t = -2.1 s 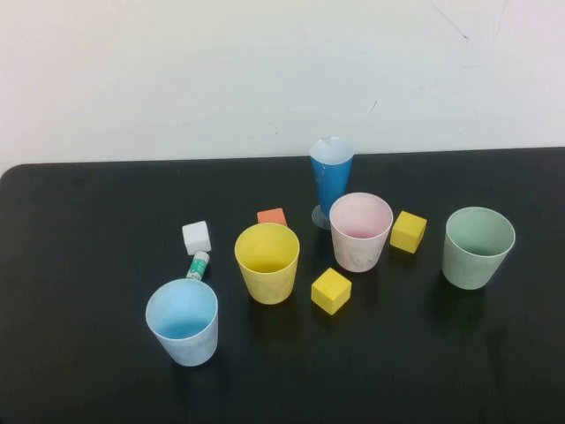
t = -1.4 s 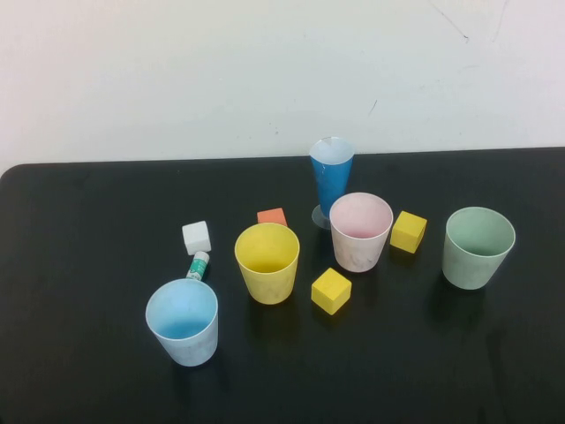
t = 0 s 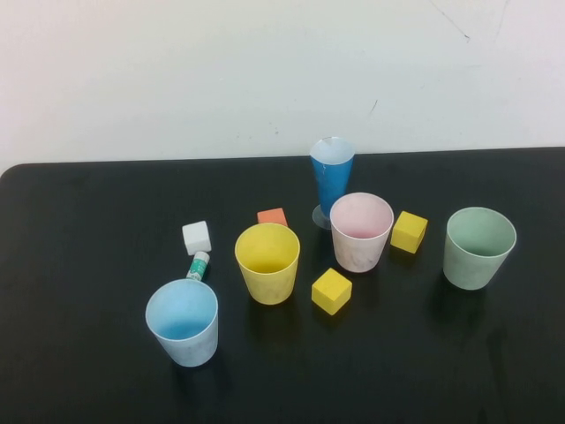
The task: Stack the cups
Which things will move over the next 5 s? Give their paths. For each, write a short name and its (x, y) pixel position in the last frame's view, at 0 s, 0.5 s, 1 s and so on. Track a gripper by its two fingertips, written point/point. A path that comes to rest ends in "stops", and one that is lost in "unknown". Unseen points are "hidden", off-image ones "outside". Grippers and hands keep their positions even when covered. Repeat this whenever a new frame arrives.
light blue cup: (182, 322) (182, 322) (182, 322) (180, 320) (197, 256) (240, 187) (262, 236) (264, 252) stops
green cup: (478, 247) (478, 247) (478, 247) (478, 247) (478, 247) (478, 247) (478, 247) (478, 247) (478, 247) (478, 247) (430, 187)
robot's left gripper: outside outside (94, 251)/(123, 255) (148, 307)/(180, 324) (184, 231)/(185, 232) (236, 180)/(237, 180) (244, 198)/(258, 206) (185, 34)/(186, 35) (62, 135)/(63, 135) (42, 280)/(42, 280) (23, 265)/(23, 265)
robot's right gripper: outside outside outside outside outside outside outside outside (549, 235)/outside (481, 240)/(499, 229) (436, 171)/(437, 170)

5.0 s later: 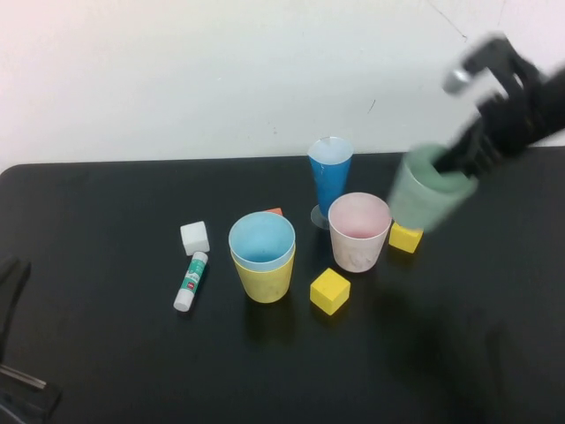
green cup: (430, 187) (381, 181) (365, 223) (377, 209) (317, 207) (274, 217) (261, 235) stops
pink cup: (360, 231) (360, 231) (363, 233) (367, 221) (309, 218) (270, 227) (262, 245) stops
robot's left gripper: (23, 265)/(23, 265) (14, 254)/(14, 254) (12, 252)/(12, 252) (12, 251)/(12, 251) (11, 251)/(11, 251) (8, 251)/(8, 251) outside outside (17, 390)/(17, 390) (34, 422)/(34, 422) outside
robot's right gripper: (436, 171)/(437, 170) (384, 161)/(385, 159) (369, 210)/(380, 197) (366, 215)/(369, 212) (271, 155)/(273, 151) (270, 205)/(272, 199) (295, 97)/(301, 79) outside outside outside outside

